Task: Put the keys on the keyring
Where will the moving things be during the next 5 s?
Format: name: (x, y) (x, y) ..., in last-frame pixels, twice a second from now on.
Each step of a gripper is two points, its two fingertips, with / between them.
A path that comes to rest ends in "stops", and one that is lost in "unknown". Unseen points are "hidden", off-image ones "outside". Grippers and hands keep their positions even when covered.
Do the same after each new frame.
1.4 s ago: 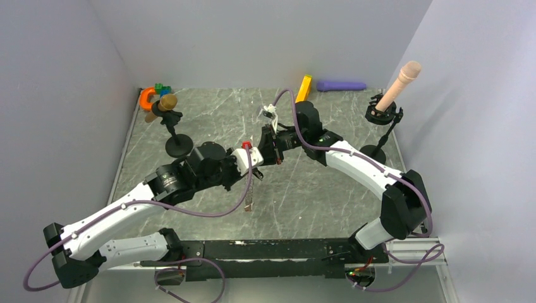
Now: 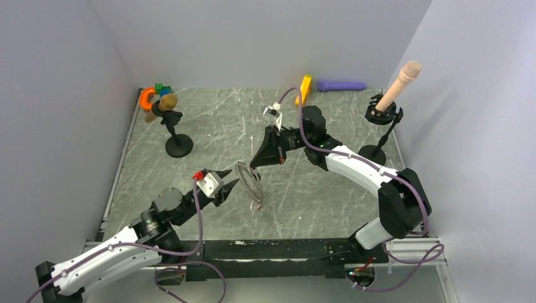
robot's left gripper: (232, 170)/(239, 178) (240, 166)/(243, 171) (242, 168)/(245, 172) (245, 169)/(247, 173) (247, 170)/(248, 171) (247, 171)/(248, 173) (247, 171)/(248, 173) (247, 171)/(248, 173) (249, 173)/(249, 173) (243, 162)/(243, 162) (242, 177)/(244, 181)

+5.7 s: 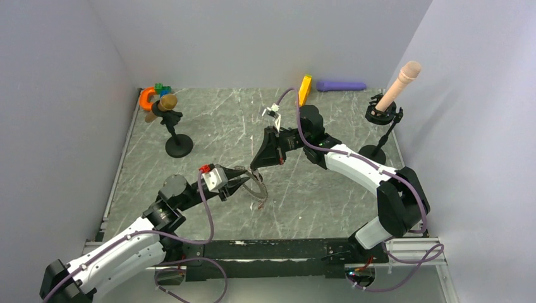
key with red tag: (260, 206) (254, 207) (251, 206) hidden hidden (260, 196) (249, 208) (261, 202) (264, 202) (260, 202) (259, 202)
robot's left gripper: (247, 171)/(250, 176) (250, 173)/(250, 173) (248, 170)/(248, 170) (249, 169)/(249, 169) (245, 168)/(245, 168) (240, 168)/(241, 170) (231, 170)/(237, 178) (241, 172)/(245, 179) (245, 173)/(248, 177) (247, 175)/(247, 175) (249, 170)/(249, 170)

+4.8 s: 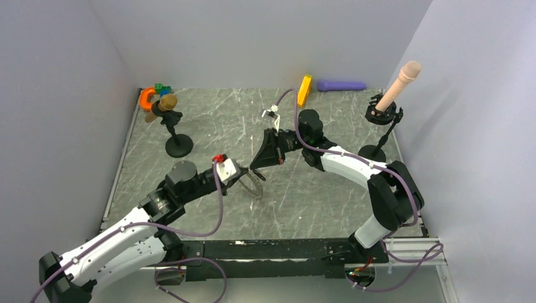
key with red tag: (256, 201) (264, 203) (253, 200) (269, 192) (268, 192) (270, 195) (264, 191) (277, 195) (272, 192) (264, 194) (258, 195)
robot's left gripper: (248, 170)/(248, 170) (250, 173)/(250, 173) (248, 171)/(248, 172) (233, 168)/(240, 177) (244, 173)/(250, 181) (249, 174)/(251, 178) (252, 172)/(254, 174) (252, 173)/(252, 174) (252, 171)/(252, 171) (247, 168)/(247, 168) (244, 167)/(245, 168)

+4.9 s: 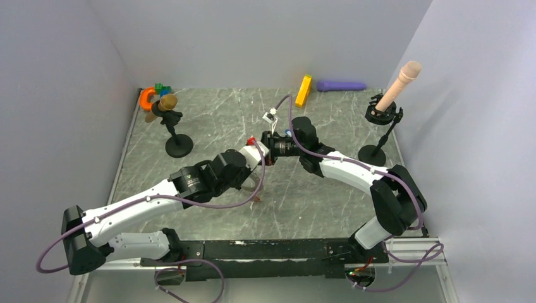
key with red tag: (256, 199) (261, 186) (261, 189) (261, 191) stops
robot's left gripper: (245, 168)/(245, 168) (226, 155)/(234, 161) (243, 174)/(247, 179) (244, 169)/(247, 173) (245, 169)/(247, 171) (247, 168)/(247, 168) (248, 164)/(248, 164) (254, 160)/(254, 160) (225, 168)/(234, 175) (235, 170)/(241, 177) (242, 172)/(244, 174)

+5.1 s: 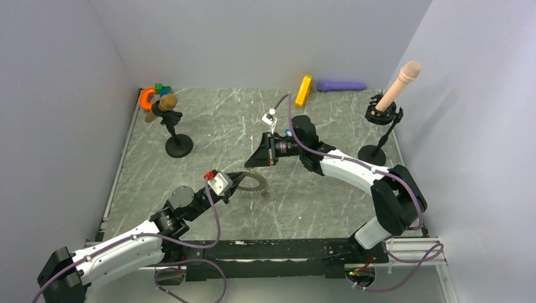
robot's left gripper: (243, 172)/(245, 174) (246, 170)/(246, 170) (247, 169)/(247, 171) (248, 169)/(248, 170) (247, 168)/(247, 168) (247, 169)/(247, 169) (246, 169)/(246, 169) (237, 164)/(242, 168) (226, 168)/(235, 175) (237, 170)/(243, 176) (241, 172)/(244, 175)

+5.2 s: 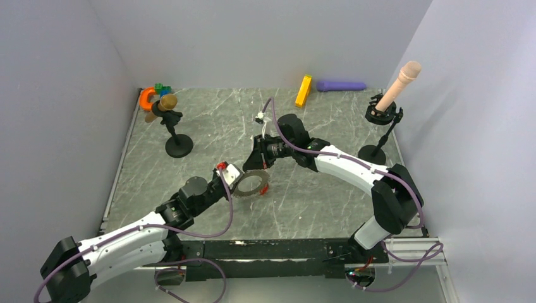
large metal keyring: (250, 183) (246, 184) (242, 185) (238, 186) (237, 181) (242, 153) (252, 155) (269, 156) stops
key with red tag: (264, 190) (261, 191) (258, 191) (255, 192) (252, 188) (255, 158) (252, 147) (245, 148) stops
key with black tag: (248, 172) (247, 172) (247, 172) (246, 172) (248, 170) (249, 142) (253, 151) (275, 151) stops
robot's left gripper: (242, 173)/(243, 174) (243, 173)/(244, 174) (241, 172)/(241, 172) (238, 173)/(238, 173) (238, 170)/(238, 170) (239, 130)/(239, 130) (251, 134)/(251, 134) (232, 149)/(232, 149) (202, 140)/(223, 153) (184, 146)/(208, 157) (178, 151)/(202, 162)
robot's right gripper: (243, 167)/(243, 167) (243, 167)/(243, 167) (242, 164)/(242, 164) (242, 166)/(242, 166) (257, 149)/(263, 143) (277, 140)/(281, 130) (278, 140)/(282, 130) (277, 141)/(281, 131) (280, 147)/(285, 135) (315, 121)/(335, 101) (343, 109)/(370, 102)

